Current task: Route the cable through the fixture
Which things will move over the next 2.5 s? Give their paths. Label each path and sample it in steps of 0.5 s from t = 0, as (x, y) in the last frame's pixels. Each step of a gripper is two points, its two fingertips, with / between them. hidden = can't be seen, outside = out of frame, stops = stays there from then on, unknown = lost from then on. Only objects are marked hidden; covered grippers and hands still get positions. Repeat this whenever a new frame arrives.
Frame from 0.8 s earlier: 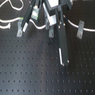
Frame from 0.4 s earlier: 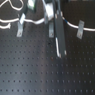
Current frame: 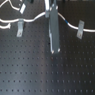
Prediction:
white cable with colored bands: (46, 15) (48, 17) (48, 19) (47, 21) (47, 22) (47, 23)
robot gripper: (47, 17)/(47, 15) (47, 20)/(47, 18) (46, 22)/(46, 20) (45, 23)/(45, 22) (44, 24)/(45, 22) (43, 24)/(45, 23)

